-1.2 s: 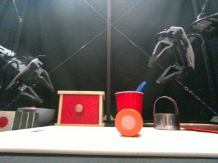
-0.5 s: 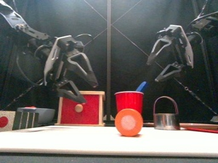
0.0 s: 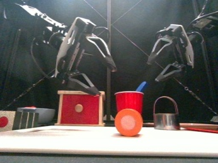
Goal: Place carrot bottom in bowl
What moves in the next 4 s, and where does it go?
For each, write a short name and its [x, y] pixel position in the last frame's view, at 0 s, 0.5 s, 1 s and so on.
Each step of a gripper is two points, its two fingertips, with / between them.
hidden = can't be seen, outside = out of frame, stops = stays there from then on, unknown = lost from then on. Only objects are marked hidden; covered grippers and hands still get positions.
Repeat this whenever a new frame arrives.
orange toy carrot bottom: [129, 123] [129, 123] [129, 123] [129, 122] [130, 122] [122, 120] [90, 106] [58, 92] [43, 100]
left gripper: [114, 71]/[99, 95] [124, 84]/[108, 104] [125, 93]/[102, 106] [152, 96]/[117, 114] [150, 119]/[113, 128] [140, 122]/[105, 128] [103, 108]/[80, 111] [66, 94]/[54, 94] [50, 102]/[39, 101]
right gripper: [148, 64]/[156, 80] [151, 66]/[158, 82] [154, 70]/[162, 86] [158, 71]/[165, 88] [161, 74]/[168, 90] [164, 76]/[171, 92] stops

